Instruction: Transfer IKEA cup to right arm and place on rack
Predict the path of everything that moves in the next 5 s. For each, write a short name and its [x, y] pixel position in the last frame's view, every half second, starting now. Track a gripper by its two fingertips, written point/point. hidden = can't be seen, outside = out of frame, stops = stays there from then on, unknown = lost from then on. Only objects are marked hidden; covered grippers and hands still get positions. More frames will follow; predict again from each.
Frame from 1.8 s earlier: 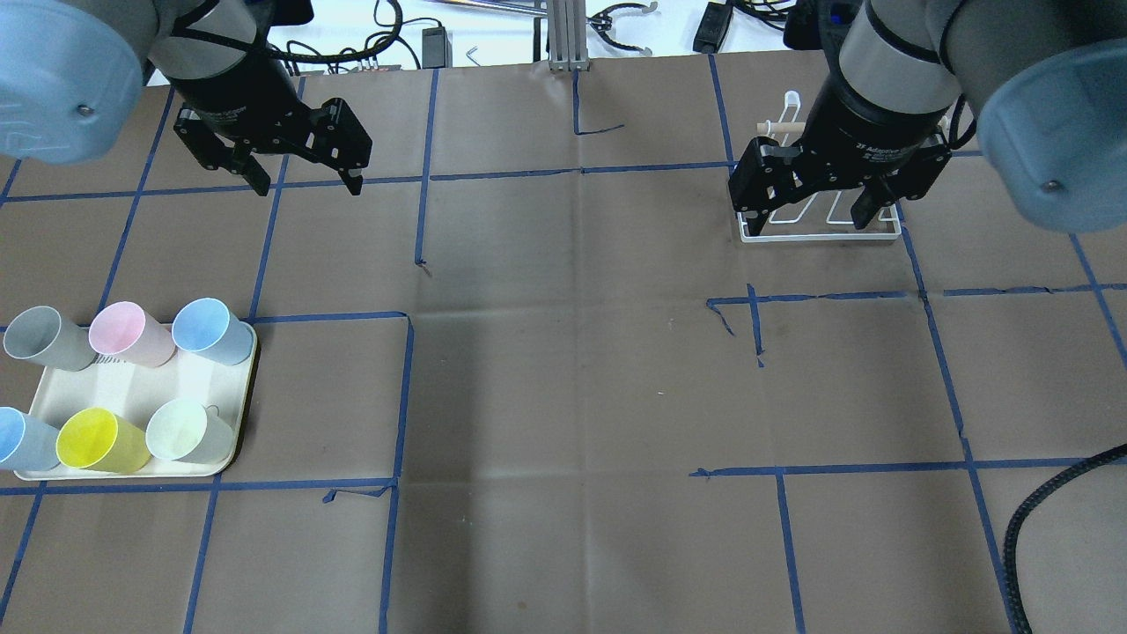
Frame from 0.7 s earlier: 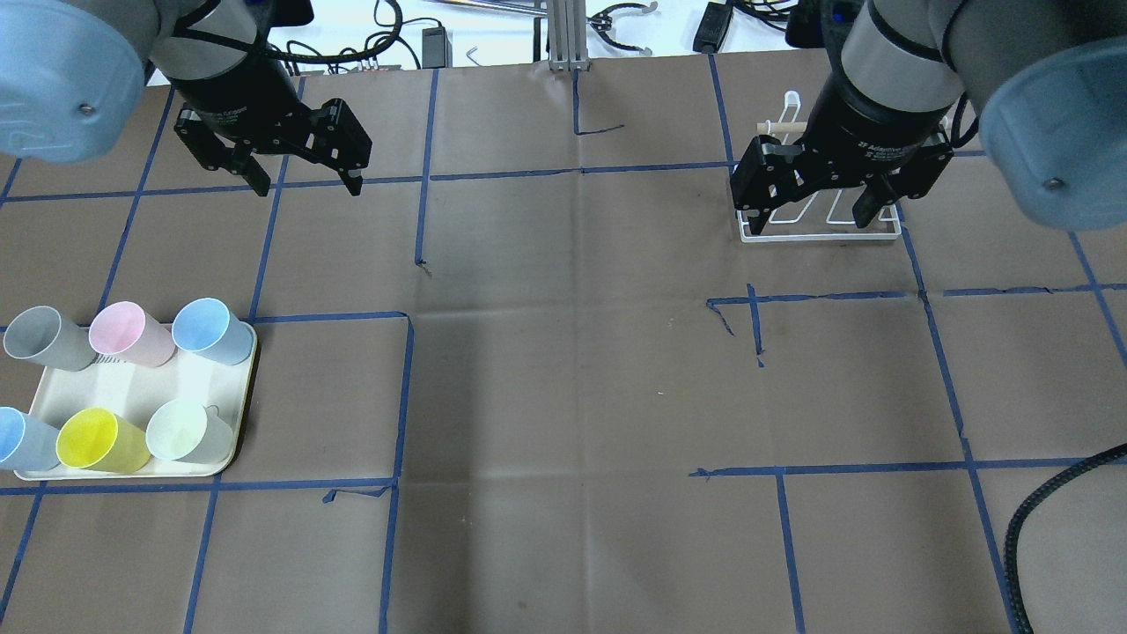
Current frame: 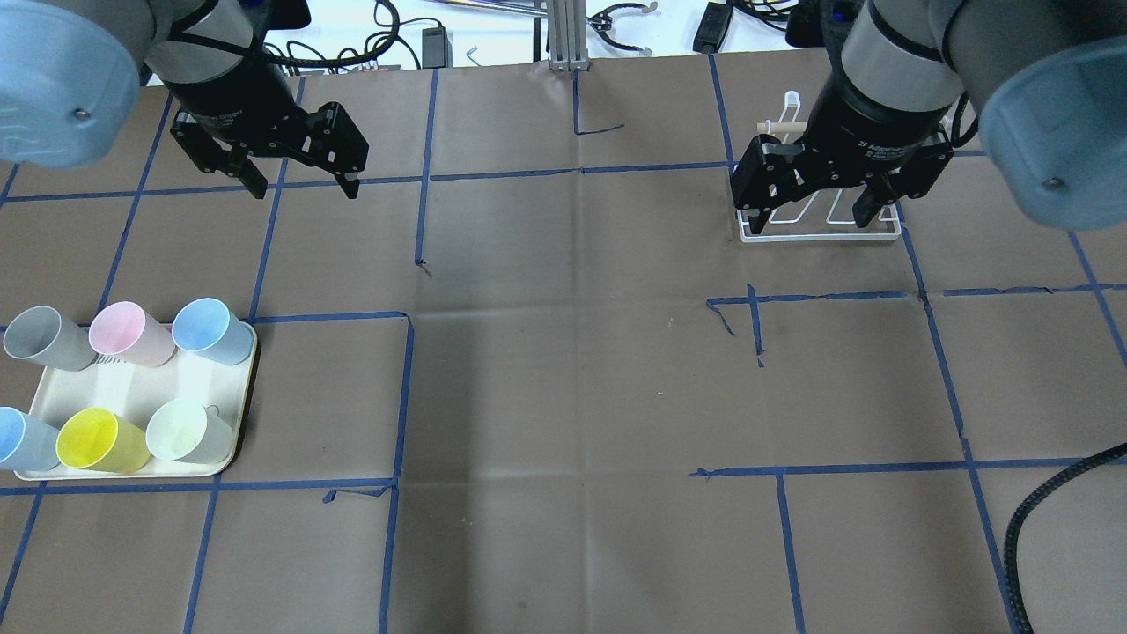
light blue cup: [213, 331] [213, 331] [213, 331] [213, 331] [213, 331] [213, 331] [213, 332] [210, 335] [189, 320] [163, 270] [186, 208]
robot's left gripper: [267, 193]/[351, 192] [242, 199]/[324, 202] [157, 244]/[236, 241] [140, 280]/[213, 277] [166, 313]/[232, 311] [183, 328]/[246, 325] [193, 333]/[247, 330] [207, 334]/[230, 333] [203, 322]/[205, 322] [171, 264]/[173, 264] [200, 195]/[201, 195]
robot's right gripper: [756, 226]/[851, 221] [757, 226]/[851, 221] [756, 226]/[851, 221] [756, 226]/[851, 221] [756, 230]/[850, 225] [756, 231]/[850, 227] [756, 244]/[849, 240] [748, 248]/[841, 251] [706, 199]/[793, 218] [669, 156]/[743, 195] [636, 123]/[689, 188]

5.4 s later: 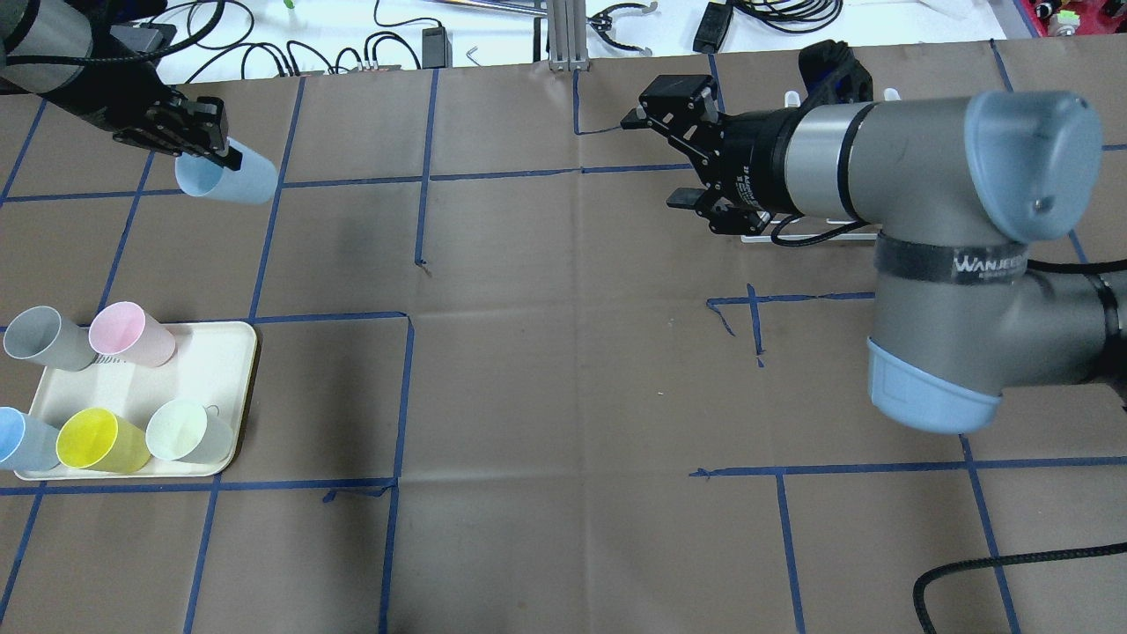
light blue cup: [227, 171] [335, 56] [405, 71] [477, 82] [528, 112] [544, 135] stops
robot's left gripper: [266, 117]/[268, 117] [345, 59]/[347, 59] [414, 94]/[415, 94] [488, 107]/[489, 107] [530, 144]/[531, 145] [543, 166]/[544, 167] stops
robot's right gripper: [631, 119]/[660, 198] [640, 120]/[655, 203] [640, 128]/[655, 210] [635, 143]/[650, 221] [628, 146]/[644, 223] [616, 128]/[632, 205] [590, 122]/[609, 197] [575, 104]/[596, 179] [552, 101]/[575, 174] stops

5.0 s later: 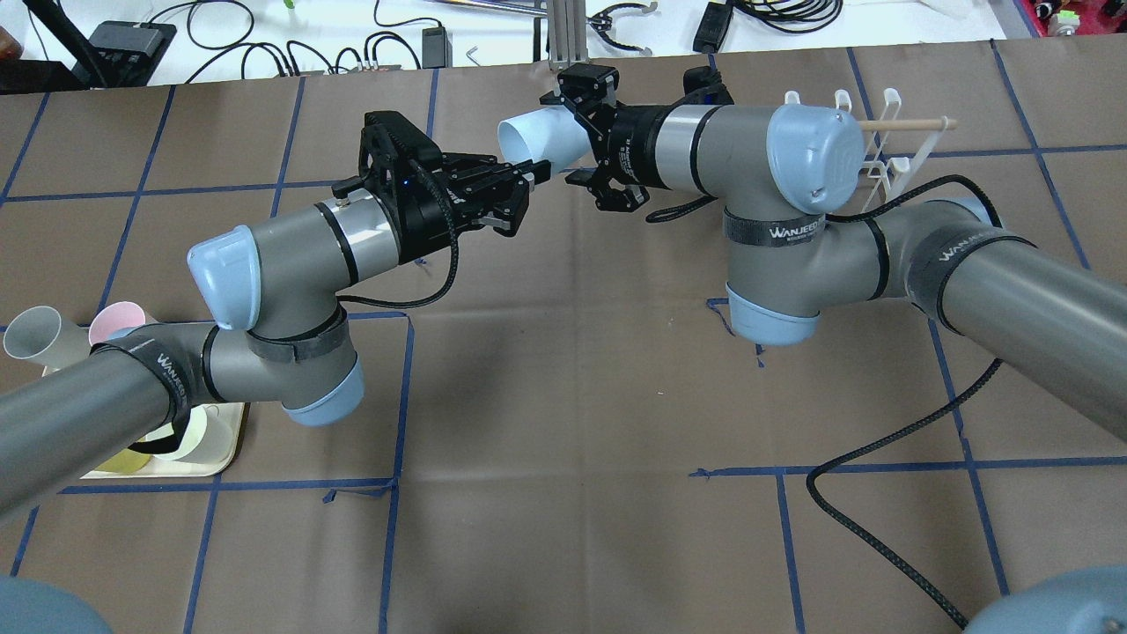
light blue cup: [546, 137] [546, 137] [545, 139] [544, 141] [547, 138] [562, 123] [635, 96] [718, 69] [764, 52] [797, 37] [797, 63]
robot's left gripper: [545, 165]/[546, 166] [545, 165]/[546, 166] [545, 164]/[546, 165] [540, 156]/[545, 160] [509, 144]/[553, 174] [447, 141]/[497, 173] [378, 116]/[434, 134] [314, 99]/[381, 99] [292, 147]/[368, 145] [271, 196]/[358, 198] [255, 205]/[342, 207]
robot's right gripper: [548, 102]/[570, 174] [547, 92]/[569, 165] [546, 103]/[565, 163] [543, 108]/[559, 159] [543, 105]/[560, 156] [547, 91]/[566, 141] [605, 60]/[637, 96] [691, 34]/[735, 47] [748, 10]/[797, 9] [777, 1]/outside [775, 27]/[822, 19]

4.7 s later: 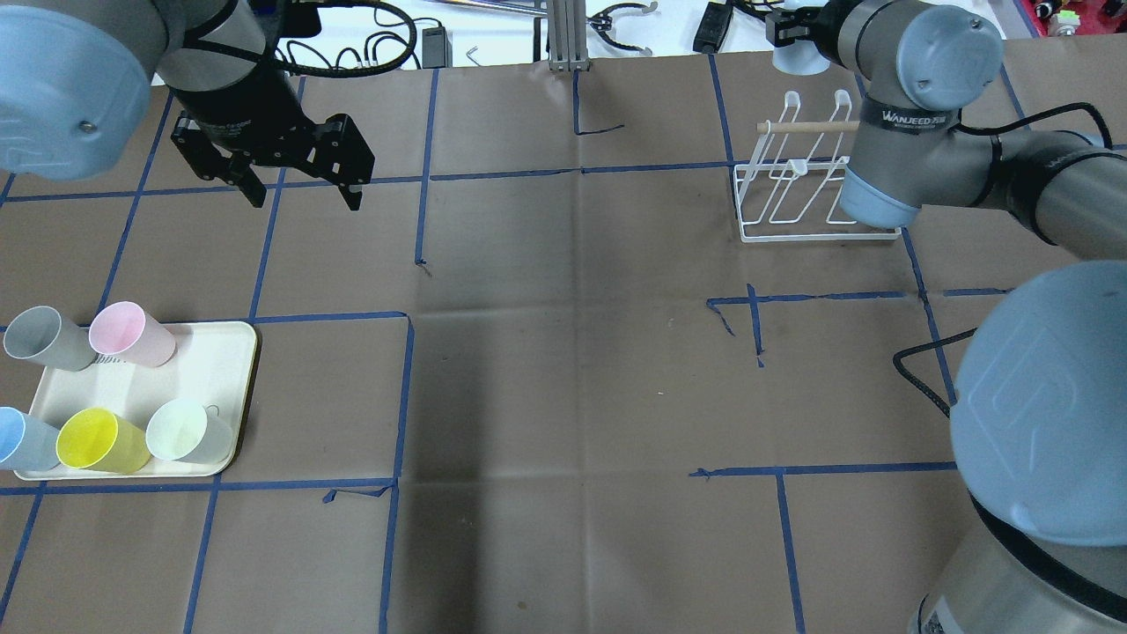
light blue cup: [801, 46] [794, 76] [789, 91] [785, 116] [784, 122] [784, 122] hidden hidden hidden hidden hidden
pale greenish-white cup: [188, 432] [188, 432] [188, 432] [188, 432] [188, 432] [188, 432] [188, 432] [179, 438] [155, 399] [119, 348] [125, 249]
robot's left gripper: [266, 201]/[354, 203] [222, 214]/[309, 216] [133, 306]/[216, 306] [103, 369]/[179, 370] [141, 387]/[210, 386] [175, 422]/[240, 421] [177, 440]/[230, 439] [201, 438]/[207, 438] [184, 413]/[186, 413] [130, 327]/[132, 327] [117, 241]/[119, 241]
robot's right gripper: [778, 9]/[826, 0] [772, 41]/[818, 33] [767, 62]/[812, 55] [759, 63]/[823, 54] [758, 50]/[823, 40] [703, 12]/outside outside outside [589, 5]/[658, 16] outside/[651, 29] outside/[619, 63]

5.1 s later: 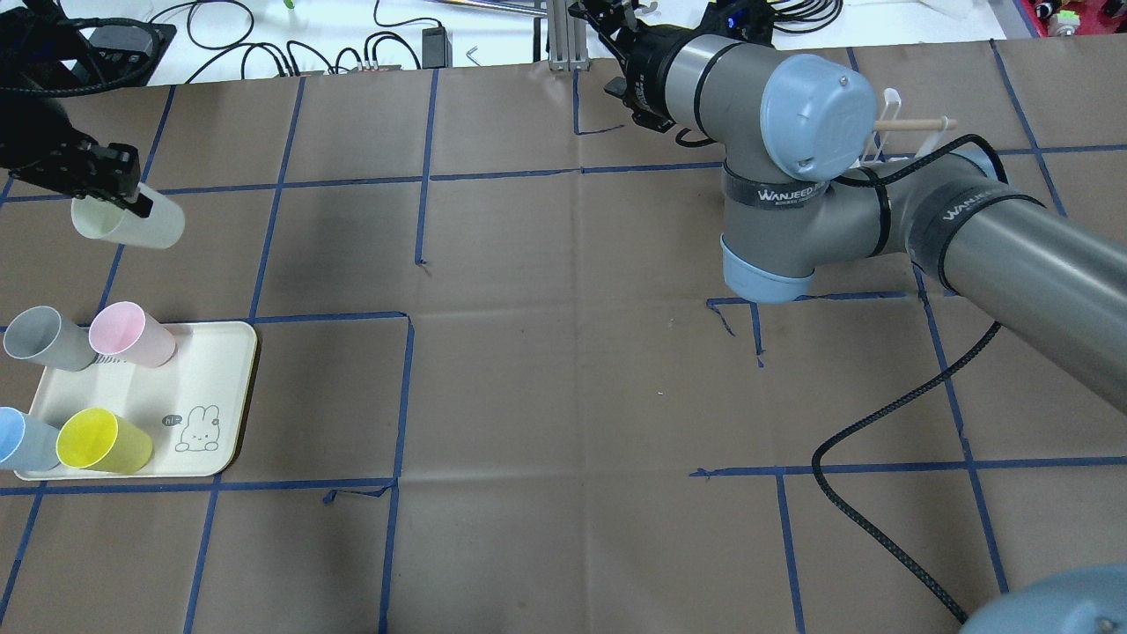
pale greenish-white cup: [129, 217] [188, 148] [289, 68] [386, 78] [444, 93] [479, 93] [509, 93] stops
robot's left gripper: [136, 220]/[138, 220] [230, 111]/[231, 111] [314, 47]/[315, 47] [386, 96]/[387, 96] [443, 115]/[444, 116] [492, 120]/[493, 121] [509, 121]/[511, 122] stops
robot's right gripper: [580, 5]/[613, 75] outside/[602, 77] [581, 5]/[602, 82] [584, 5]/[605, 83] [581, 8]/[602, 85] [582, 17]/[600, 94] [582, 22]/[600, 99] [568, 33]/[587, 109] [547, 47]/[568, 121] [535, 52]/[558, 126] [529, 54]/[552, 128]

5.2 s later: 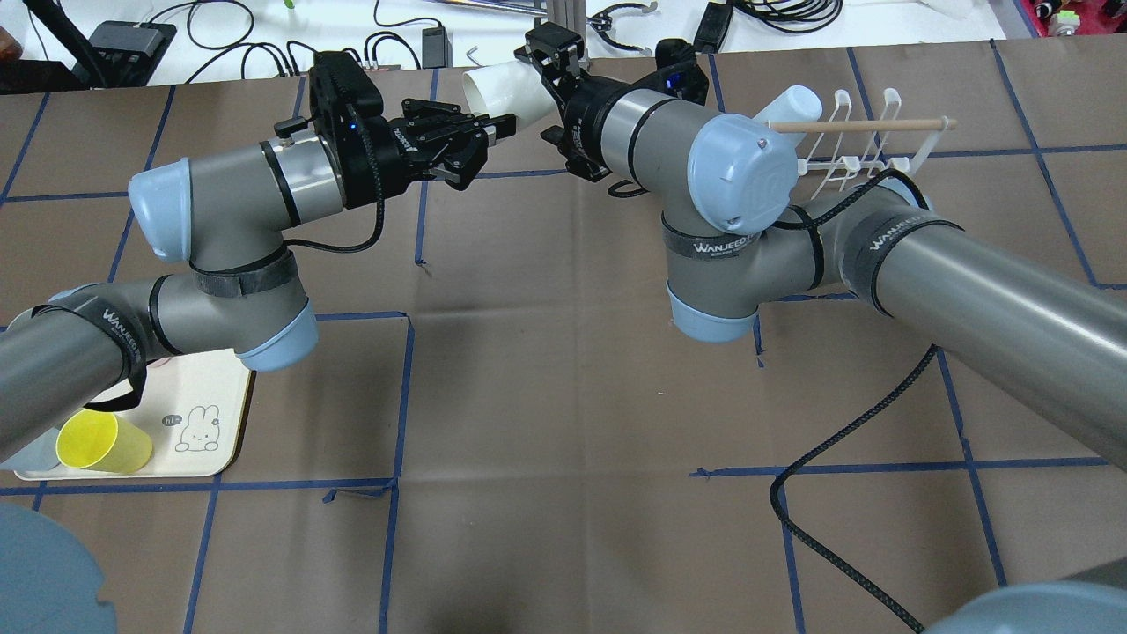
pale greenish-white cup: [511, 93] [511, 95] [512, 98] [512, 99] [512, 99] [513, 97] [532, 84] [593, 57] [712, 35] [808, 9] [892, 32]
robot's left gripper: [511, 120]/[512, 121] [511, 119]/[512, 121] [511, 119]/[512, 120] [511, 118]/[512, 119] [503, 108]/[514, 120] [471, 95]/[513, 136] [415, 90]/[457, 127] [380, 74]/[429, 101] [337, 86]/[400, 93] [273, 156]/[351, 151] [253, 184]/[341, 184]
robot's right gripper: [526, 54]/[549, 129] [517, 55]/[539, 130] [515, 56]/[536, 131] [515, 64]/[530, 120] [515, 62]/[530, 118] [515, 62]/[530, 118] [519, 49]/[534, 106] [569, 21]/[598, 67] outside/[728, 12] outside outside

